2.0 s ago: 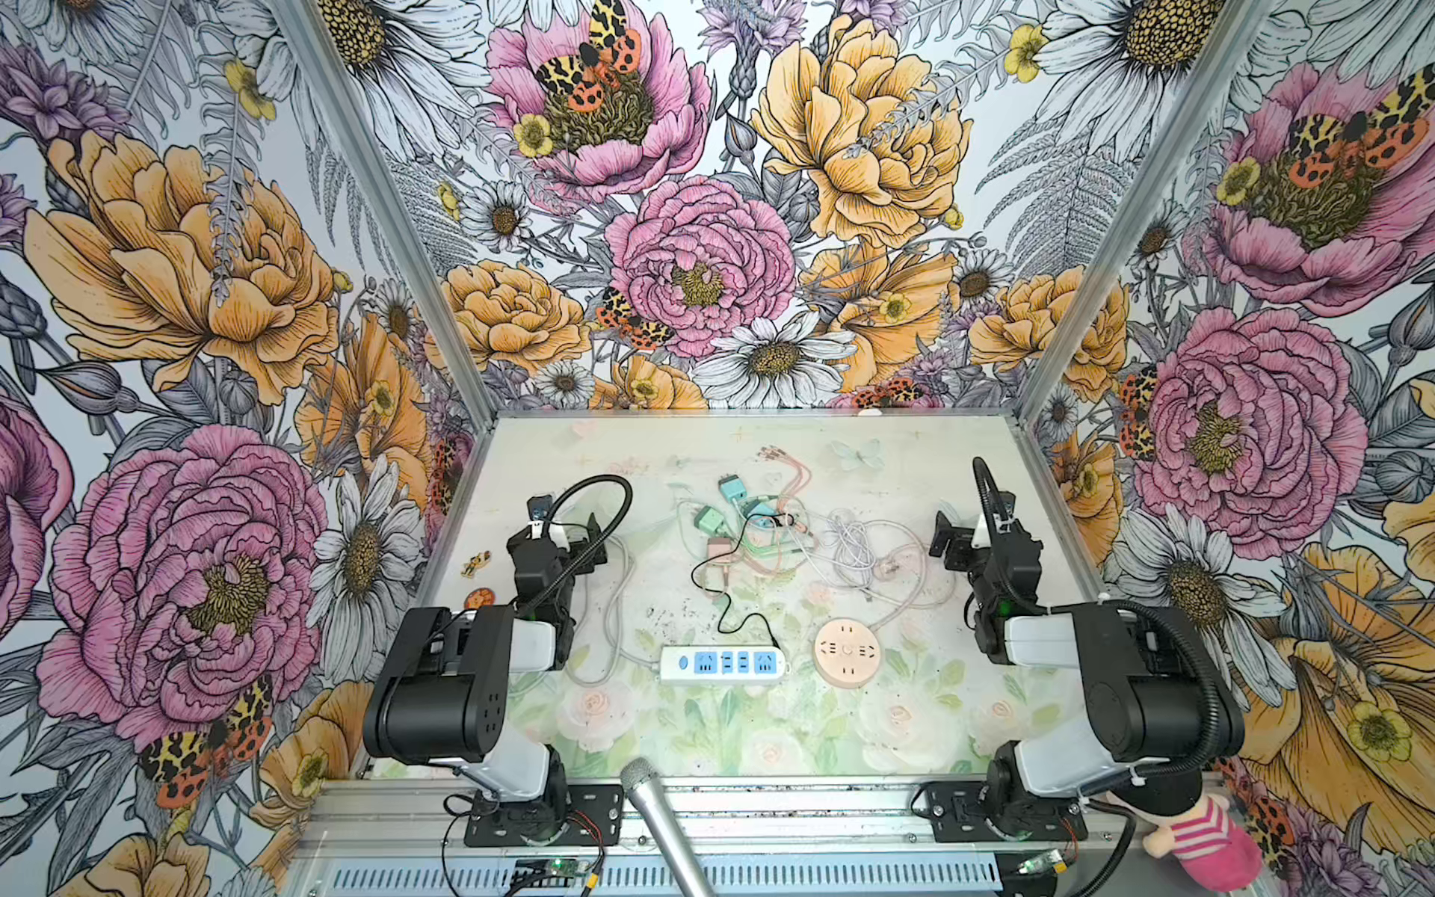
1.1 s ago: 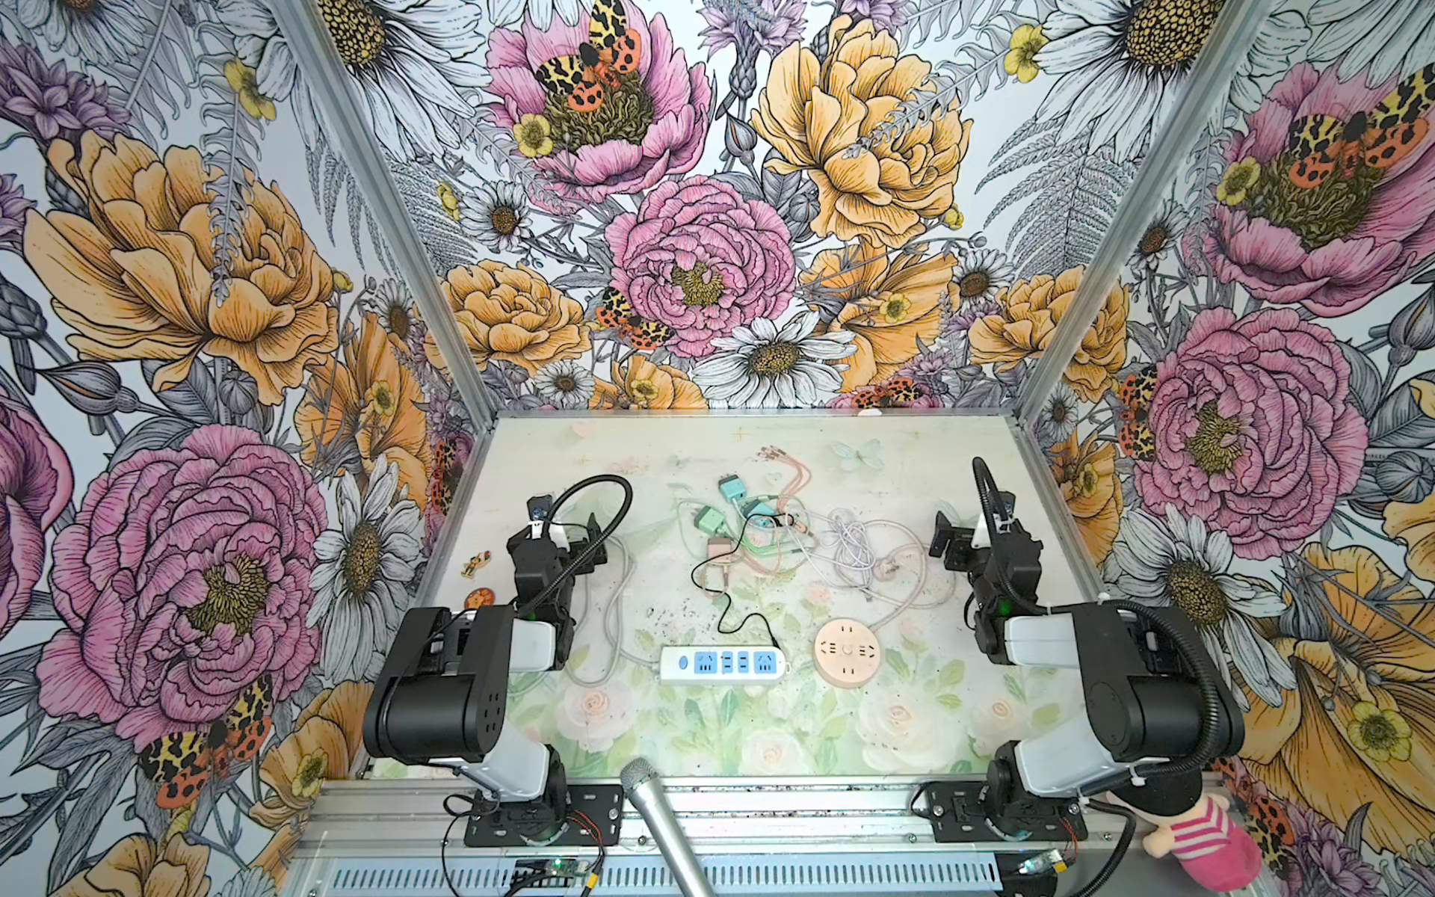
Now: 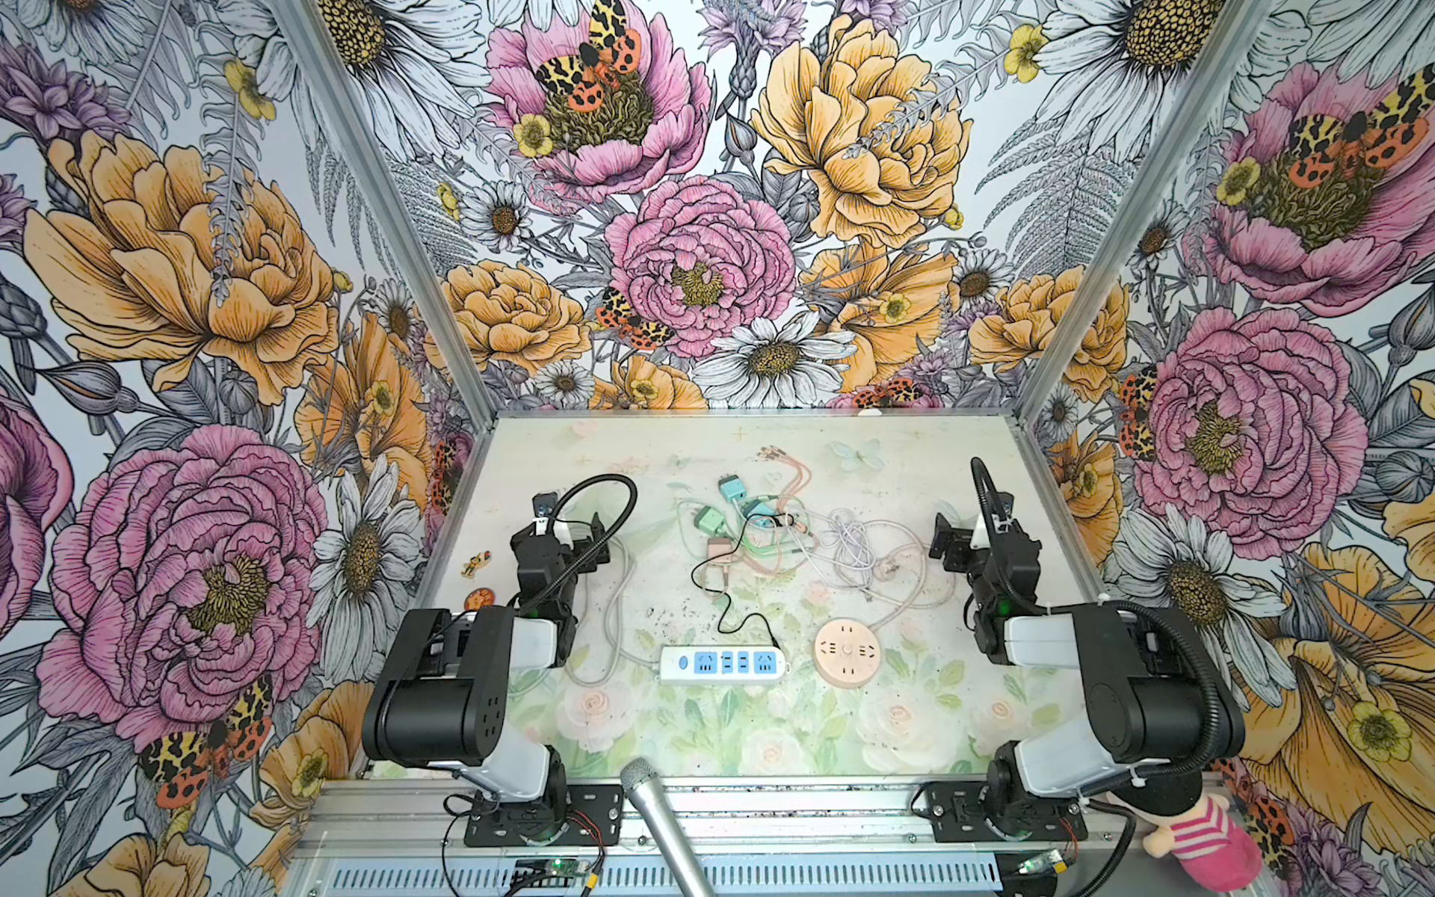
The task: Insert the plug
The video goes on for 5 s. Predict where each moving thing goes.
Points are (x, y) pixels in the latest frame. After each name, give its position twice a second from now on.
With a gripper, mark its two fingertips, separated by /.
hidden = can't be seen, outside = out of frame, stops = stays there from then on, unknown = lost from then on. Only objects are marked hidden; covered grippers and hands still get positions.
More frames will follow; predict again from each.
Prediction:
teal charger plug with white cable: (733, 489) (733, 489) (733, 489) (733, 489) (733, 489) (733, 489) (733, 489) (733, 489) (733, 489) (751, 513) (770, 523)
robot's left gripper: (542, 522)/(597, 517) (543, 484)/(603, 477) (601, 461)/(659, 462) (628, 475)/(685, 477) (643, 506)/(693, 505) (658, 543)/(702, 546) (664, 546)/(704, 545) (676, 539)/(714, 537) (664, 534)/(702, 530) (665, 513)/(704, 509) (701, 497)/(739, 498)
robot's right gripper: (940, 516)/(994, 522) (949, 482)/(1005, 490) (916, 484)/(970, 484) (901, 504)/(950, 502) (863, 521)/(909, 513) (835, 534)/(880, 519) (815, 532)/(855, 515) (796, 555)/(825, 541) (807, 545)/(809, 544) (843, 493)/(844, 492) (844, 468)/(846, 467)

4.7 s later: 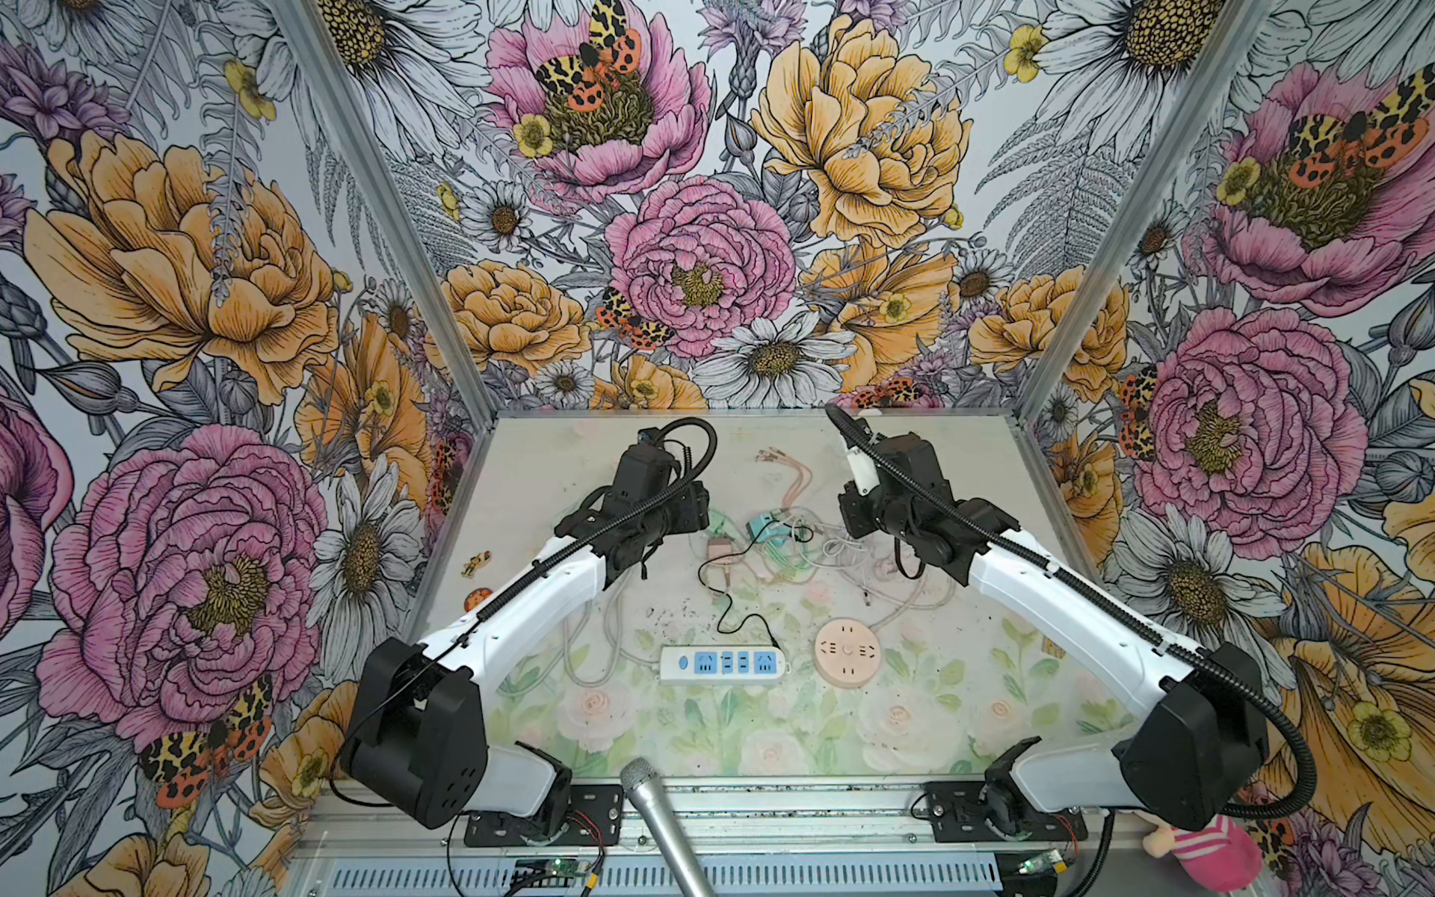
teal charger plug with white cable: (760, 525) (779, 521) (798, 518) (800, 520) (800, 520) hidden (799, 521) (800, 518) hidden hidden hidden
white multi-head cable: (848, 540) (845, 531) (843, 523) (841, 523) (841, 523) (843, 522) (848, 520) (848, 520) (848, 520) (848, 511) (848, 502)
robot's left gripper: (668, 501)/(707, 497) (722, 512)/(757, 516) (759, 529)/(793, 539) (775, 530)/(811, 544) (785, 526)/(821, 537) (790, 516)/(816, 524) (791, 494)/(816, 504) (783, 514)/(811, 529) (791, 516)/(813, 533) (800, 522)/(809, 530) (783, 504)/(793, 512)
robot's right gripper: (849, 487)/(850, 486) (841, 466)/(842, 466) (838, 442)/(840, 441) (831, 441)/(832, 441) (829, 442)/(830, 442) (836, 446)/(838, 445) (849, 446)/(851, 445) stops

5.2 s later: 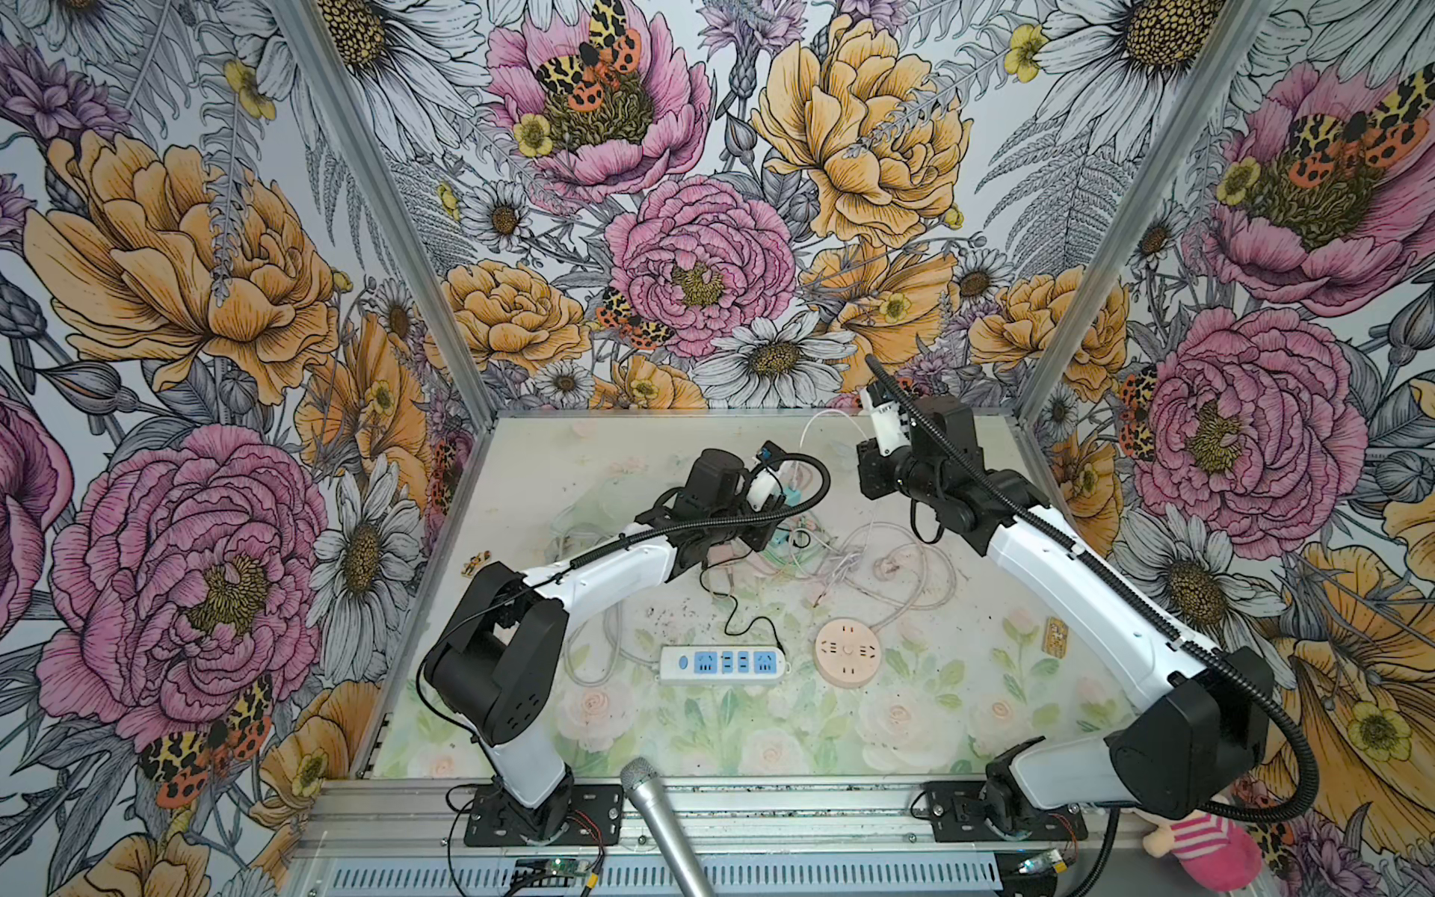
teal charger plug with white cable: hidden hidden hidden hidden hidden (833, 510) (848, 500) (848, 466) (857, 511) (859, 529) (872, 538)
white multi-head cable: (848, 498) (860, 472) (872, 446) (882, 437) (889, 453) (897, 468) (906, 474) (906, 464) (906, 482) (908, 493) (908, 498)
robot's left gripper: (778, 502)/(789, 510) (797, 479)/(808, 487) (798, 472)/(811, 480) (821, 465)/(833, 472) (827, 488)/(839, 494) (827, 516)/(839, 522) (842, 495)/(854, 501) (834, 469)/(846, 473) (844, 510)/(855, 517) (847, 525)/(856, 534) (854, 538)/(862, 548)
robot's right gripper: (860, 448)/(862, 448) (877, 388)/(879, 387) (899, 368)/(900, 368) (906, 339)/(908, 338) (914, 390)/(916, 390) (907, 434)/(937, 433) (912, 457)/(952, 461) (920, 490)/(959, 499) (891, 491)/(922, 498) (875, 533)/(904, 539) (867, 537)/(894, 541)

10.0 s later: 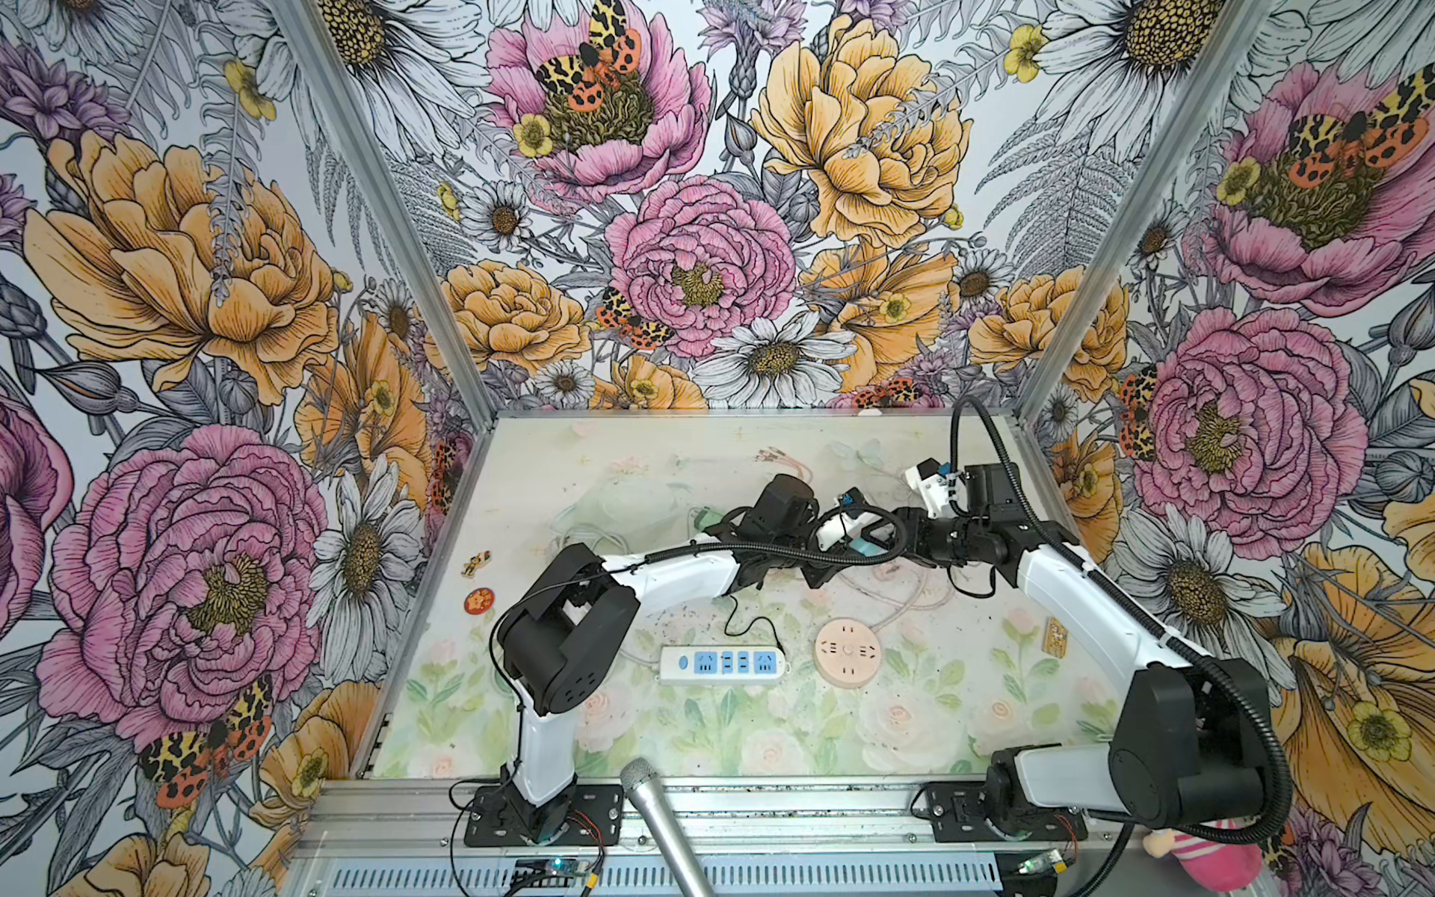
teal charger plug with white cable: (868, 540) (866, 540) (865, 540) (876, 539) (897, 542) (896, 563) (895, 583) (891, 594) stops
robot's left gripper: (854, 545)/(862, 557) (850, 546)/(857, 558) (855, 541)/(862, 554) (852, 536)/(866, 560) (819, 535)/(840, 561) (797, 581)/(810, 595) (802, 634)/(813, 644) (800, 673)/(809, 682) (805, 686)/(813, 693) (832, 690)/(841, 696) (835, 666)/(844, 671)
robot's right gripper: (862, 533)/(880, 542) (859, 536)/(877, 545) (856, 541)/(872, 549) (859, 542)/(873, 548) (885, 541)/(902, 545) (886, 560)/(906, 560) (887, 582)/(908, 581) (882, 593)/(902, 586) (867, 596)/(886, 587) (873, 594)/(893, 585) (875, 588)/(895, 580)

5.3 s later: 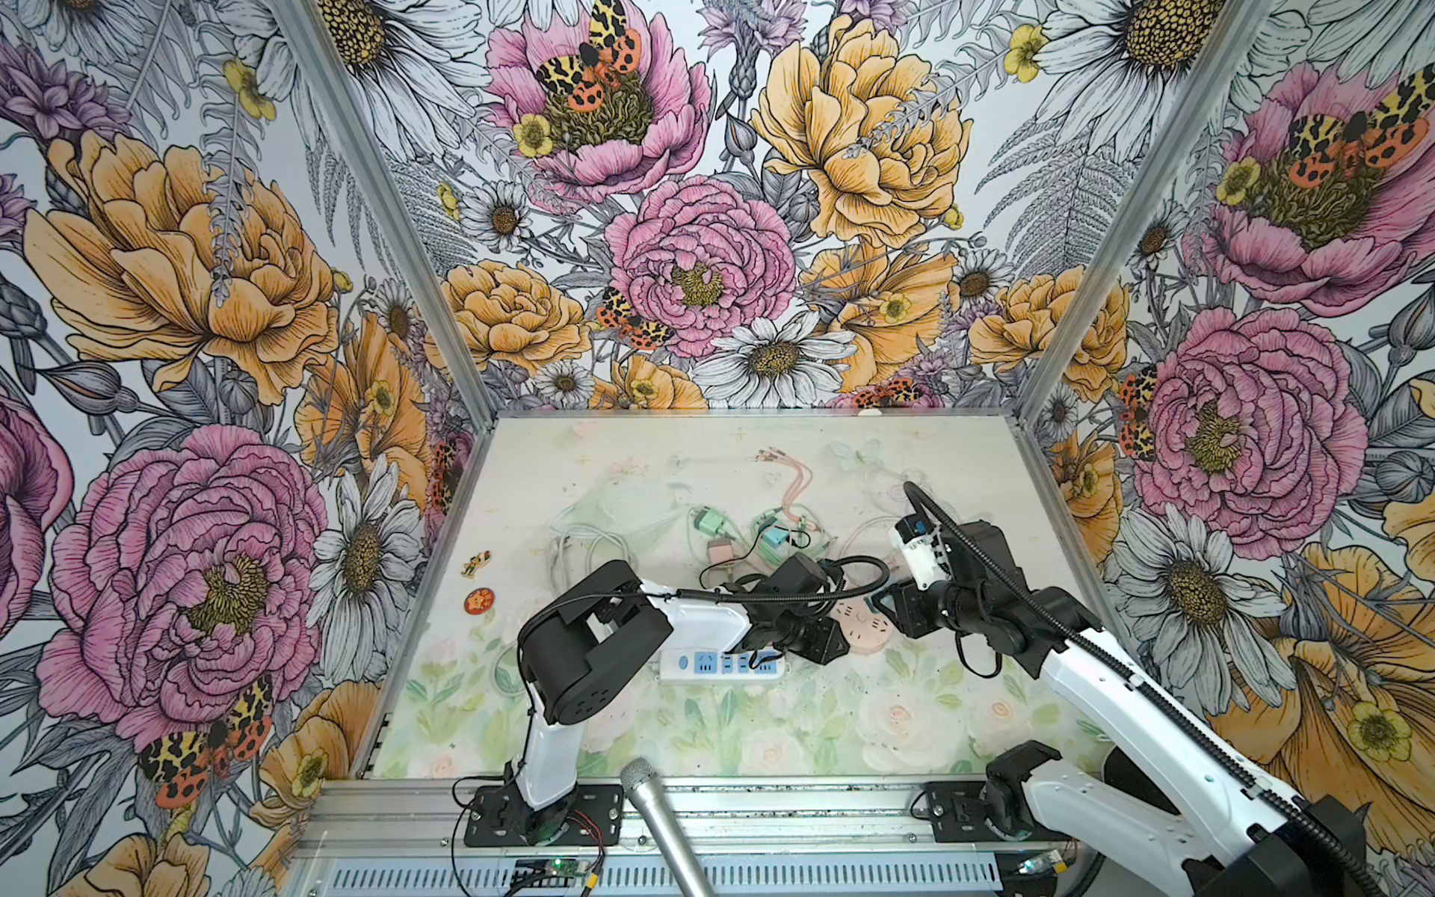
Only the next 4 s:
robot's left gripper: (838, 646)/(847, 650) (820, 625)/(830, 630) (810, 619)/(820, 624) (797, 604)/(807, 608) (794, 589)/(804, 594) (792, 588)/(802, 594) (795, 593)/(805, 599) (804, 605)/(814, 610) (803, 611)/(813, 616)
robot's right gripper: (875, 600)/(895, 593) (892, 608)/(914, 612) (898, 607)/(920, 615) (875, 592)/(897, 600) (871, 600)/(894, 604) (860, 606)/(883, 609) (869, 605)/(892, 609) stops

